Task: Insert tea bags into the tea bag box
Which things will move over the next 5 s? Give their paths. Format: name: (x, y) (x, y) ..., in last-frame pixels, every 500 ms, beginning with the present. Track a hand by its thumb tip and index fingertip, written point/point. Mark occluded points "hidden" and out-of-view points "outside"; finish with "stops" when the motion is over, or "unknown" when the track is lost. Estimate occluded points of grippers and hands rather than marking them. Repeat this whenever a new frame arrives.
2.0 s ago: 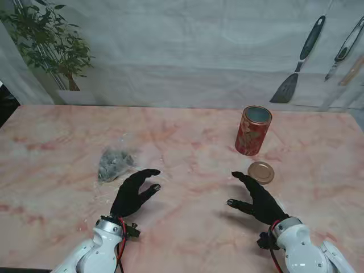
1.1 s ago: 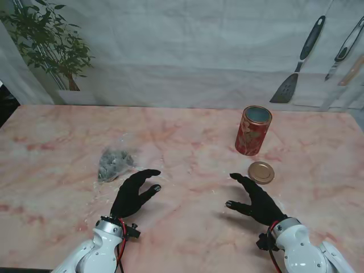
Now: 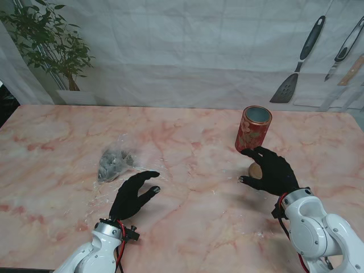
red floral tea canister: (253, 131) (253, 131) (253, 131) (253, 131) (253, 131) (254, 130) (251, 123) (242, 117) (223, 115) (204, 117) (197, 127)
left robot hand: (159, 189)/(159, 174) (159, 189)/(159, 175) (160, 189)/(160, 175) (158, 189)/(158, 175) (153, 190)/(151, 176) (149, 189)/(147, 176) (146, 189)/(143, 176) (143, 187)/(139, 174) (140, 186)/(136, 173) stops
right robot hand: (239, 179)/(241, 152) (251, 162)/(254, 135) (259, 146)/(262, 122) (260, 136)/(266, 114) (256, 134)/(262, 113) (263, 133)/(264, 117) (262, 129)/(262, 114) (253, 126)/(253, 110) (235, 125)/(234, 110) (219, 126)/(216, 113) (212, 129)/(208, 118)

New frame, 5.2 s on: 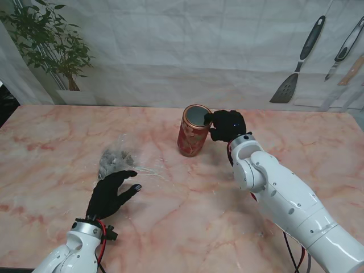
red floral tea canister: (194, 130) (199, 135) (203, 140) stops
left robot hand: (140, 187)/(136, 173) (141, 187)/(137, 174) (142, 187)/(138, 175) (142, 187)/(138, 175) (142, 188)/(139, 175) (143, 188)/(140, 175) (144, 187)/(141, 175) (144, 186)/(141, 173) (144, 181)/(138, 167) (138, 159)/(122, 148) (135, 143)/(111, 133)
right robot hand: (210, 131)/(205, 121) (214, 134)/(209, 124) (218, 138)/(212, 127) (216, 142)/(210, 128) (212, 144)/(207, 120) (216, 143)/(217, 110) (228, 155)/(233, 124) (234, 178)/(238, 150) (239, 183)/(241, 158) (242, 179)/(243, 156) (242, 179)/(243, 156)

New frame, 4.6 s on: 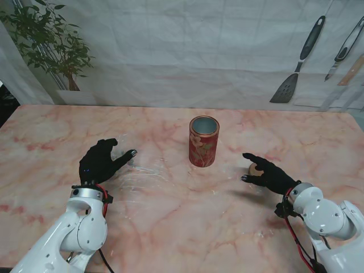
clear plastic bag of tea bags: (116, 161) (116, 161) (116, 161) (116, 161) (116, 162) (121, 162) (130, 164) (150, 165) (169, 168) (180, 175) (183, 183)
left robot hand: (136, 152)/(117, 142) (134, 139)/(109, 130) (137, 138)/(112, 126) (122, 137)/(112, 130) (115, 138)/(112, 133) (120, 139)/(113, 134) (126, 139)/(118, 136) (146, 142)/(138, 139) (164, 145)/(157, 142) (180, 152)/(172, 148) (190, 159)/(181, 154)
right robot hand: (242, 178)/(243, 155) (242, 180)/(243, 157) (244, 181)/(245, 158) (244, 182)/(244, 159) (243, 181)/(243, 160) (242, 181)/(241, 160) (237, 181)/(233, 163) (225, 169)/(216, 157) (210, 173)/(200, 161) (202, 174)/(192, 164) (200, 175)/(194, 167)

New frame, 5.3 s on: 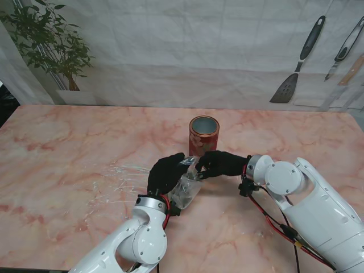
clear plastic bag of tea bags: (185, 185) (188, 187) (191, 186) (194, 183) (195, 180) (191, 181) (191, 181) (192, 180) (191, 178) (189, 177) (193, 177)
pyramid tea bag: hidden hidden hidden (204, 175) (204, 172) (202, 176) (203, 176) (205, 175) (204, 169) (205, 161) (207, 152)
left robot hand: (193, 160)/(184, 155) (197, 161)/(187, 155) (195, 158)/(185, 154) (193, 157)/(184, 153) (192, 156)/(183, 153) (191, 156)/(183, 154) (191, 155)/(182, 153) (190, 154)/(181, 150) stops
right robot hand: (198, 176)/(196, 169) (196, 176)/(198, 170) (200, 174)/(201, 168) (202, 170)/(203, 165) (201, 165)/(203, 163) (198, 171)/(200, 167) (202, 173)/(200, 167) (205, 170)/(201, 170) (204, 165)/(200, 164) (205, 156)/(200, 155) (206, 146)/(202, 144)

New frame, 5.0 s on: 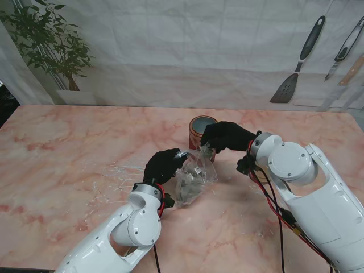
clear plastic bag of tea bags: (193, 177) (191, 177) (188, 179) stops
pyramid tea bag: (207, 152) (211, 138) (220, 119) (223, 111) (222, 107) (217, 103) (212, 102) (210, 110) (209, 116) (208, 122) hidden
right robot hand: (206, 146)/(202, 144) (212, 133)/(206, 131) (221, 114)/(216, 111) (225, 106)/(220, 102) (224, 102)/(219, 98) (219, 98)/(214, 94) (214, 97)/(209, 93) (211, 105)/(207, 102) (209, 111)/(206, 108) (205, 112)/(207, 109) (204, 113)/(207, 110)

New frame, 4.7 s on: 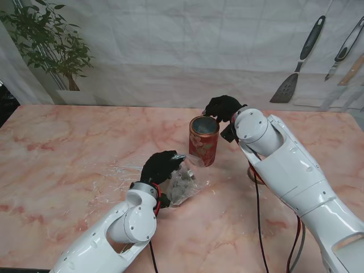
clear plastic bag of tea bags: (185, 180) (185, 180) (184, 179) (184, 176) (184, 176) (184, 178) (182, 180) (184, 181) (186, 182) (191, 180) (195, 178)
pyramid tea bag: hidden hidden hidden hidden hidden hidden hidden hidden (191, 175) (196, 169) (203, 158)
left robot hand: (184, 156)/(176, 152) (184, 156)/(176, 152) (183, 154)/(175, 150) (183, 151)/(174, 147) (188, 152)/(179, 148) (193, 154)/(184, 150) (200, 158)/(191, 152) (201, 159)/(192, 154) (198, 158)/(189, 153) (196, 156)/(187, 152) (194, 155)/(185, 151)
right robot hand: (204, 113)/(207, 110) (204, 112)/(208, 110) (204, 125)/(206, 121) (198, 150)/(199, 146) (193, 164)/(194, 160) (193, 168)/(193, 168) (191, 171)/(192, 173) (193, 171)/(194, 172) (192, 169)/(194, 171) (197, 162)/(198, 163) (203, 150)/(205, 152)

